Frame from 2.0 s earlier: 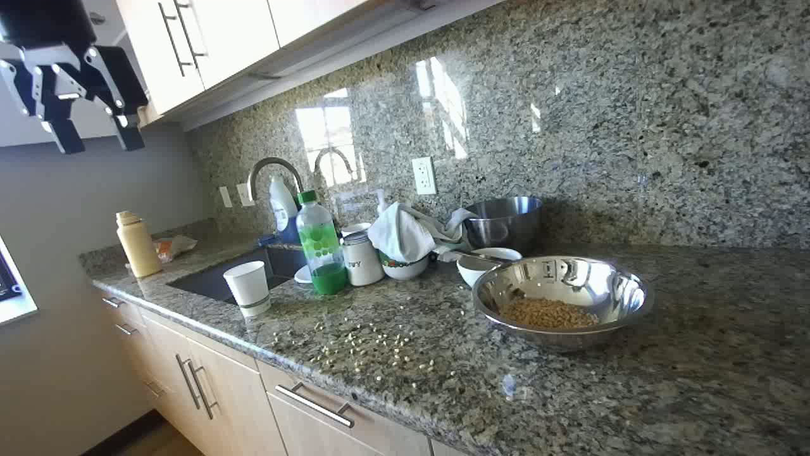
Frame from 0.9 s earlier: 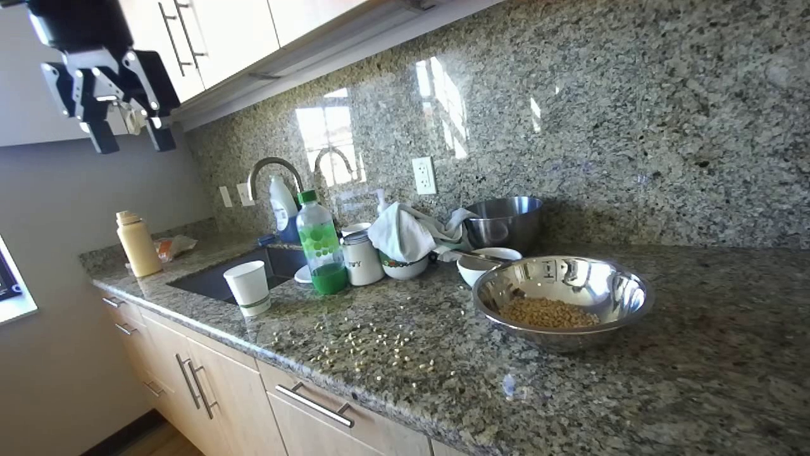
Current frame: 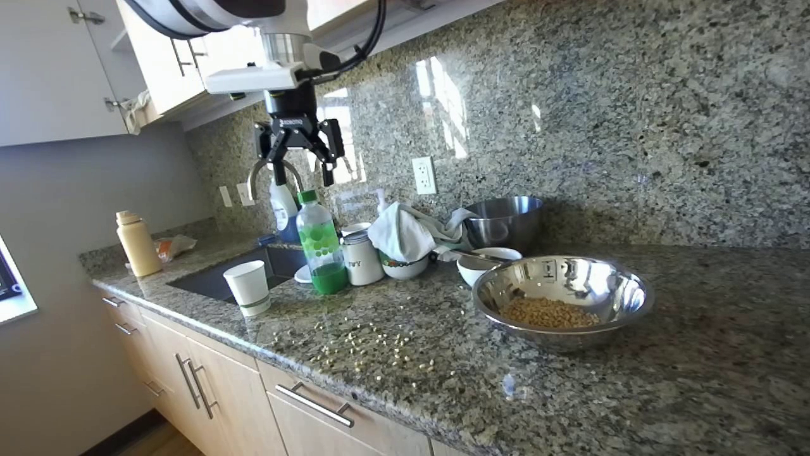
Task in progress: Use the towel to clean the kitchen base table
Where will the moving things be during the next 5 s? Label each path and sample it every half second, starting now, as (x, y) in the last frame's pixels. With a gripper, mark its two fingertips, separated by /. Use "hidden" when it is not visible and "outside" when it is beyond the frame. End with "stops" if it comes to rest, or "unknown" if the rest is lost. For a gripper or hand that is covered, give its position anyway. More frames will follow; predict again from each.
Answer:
white and light blue towel: (413, 233) (413, 233) (413, 233) (413, 233) (413, 233) (413, 233) (414, 234) (413, 235) (385, 238) (367, 260) (364, 276)
gripper: (327, 184)/(283, 184) (376, 207)/(337, 205) (398, 221)/(361, 219) (399, 221)/(364, 219) (405, 225)/(372, 224) (403, 236)/(376, 235) (400, 239)/(391, 238) (389, 230)/(388, 230) (348, 214)/(347, 214) (319, 213)/(318, 213) (312, 222)/(311, 222)

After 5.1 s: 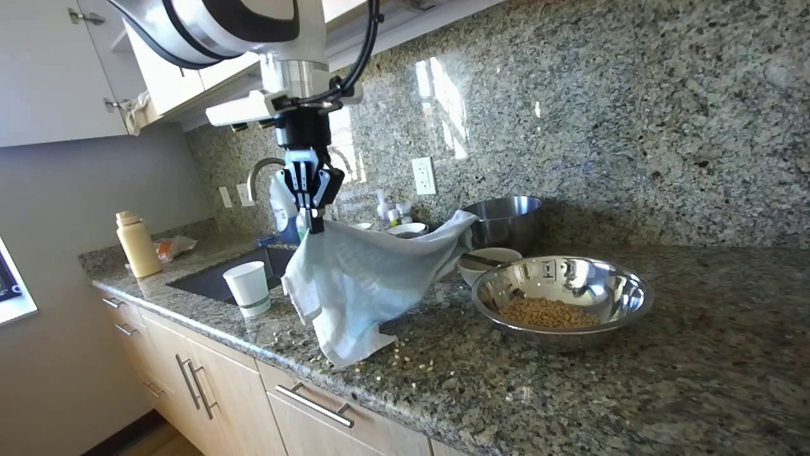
white and light blue towel: (364, 280) (378, 289) (392, 299) (401, 306) (408, 320) (403, 309) (389, 307) (374, 305) (363, 303) (382, 307) (402, 323)
scattered yellow cereal pieces: (371, 350) (371, 350) (371, 350) (371, 351) (372, 352) (374, 354) (379, 356) (385, 359) (390, 361) (395, 364) hidden
gripper: (318, 232)/(318, 232) (338, 280)/(337, 279) (341, 318)/(340, 318) (356, 375)/(355, 375) (394, 386)/(394, 386) (352, 314)/(351, 314) (281, 281)/(281, 281) (282, 299)/(281, 299) (298, 321)/(297, 321) (348, 325)/(348, 325) (384, 348)/(384, 348)

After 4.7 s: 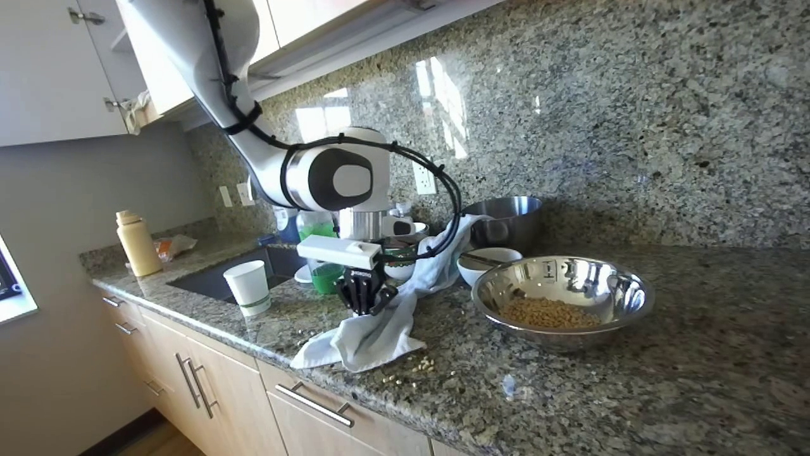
white and light blue towel: (390, 309) (409, 329) (396, 333) (346, 308) (354, 308) (367, 313) (387, 334) (403, 354) (395, 347) (377, 329) (368, 314)
scattered yellow cereal pieces: (397, 366) hidden (411, 376) (409, 370) (409, 370) (410, 371) (414, 375) stops
gripper: (364, 331)/(364, 331) (388, 359)/(387, 359) (344, 346)/(343, 345) (272, 294)/(271, 294) (266, 310)/(265, 310) (331, 333)/(331, 333) (375, 362)/(374, 362) (381, 407)/(380, 407) (361, 372)/(360, 371) (299, 293)/(298, 293) (299, 268)/(298, 268)

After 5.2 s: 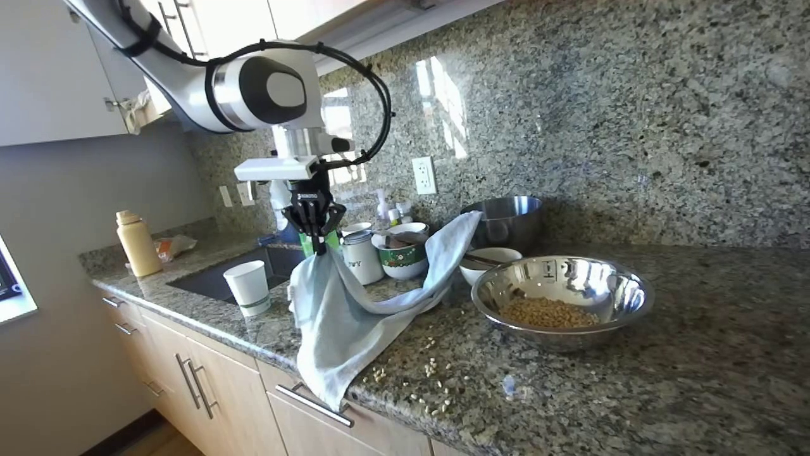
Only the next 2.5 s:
white and light blue towel: (364, 308) (385, 296) (395, 277) (397, 270) (400, 269) (405, 274)
gripper: (320, 254)/(319, 254) (370, 231)/(370, 231) (391, 217)/(391, 217) (401, 212)/(401, 212) (407, 210)/(402, 210) (397, 204)/(376, 200)

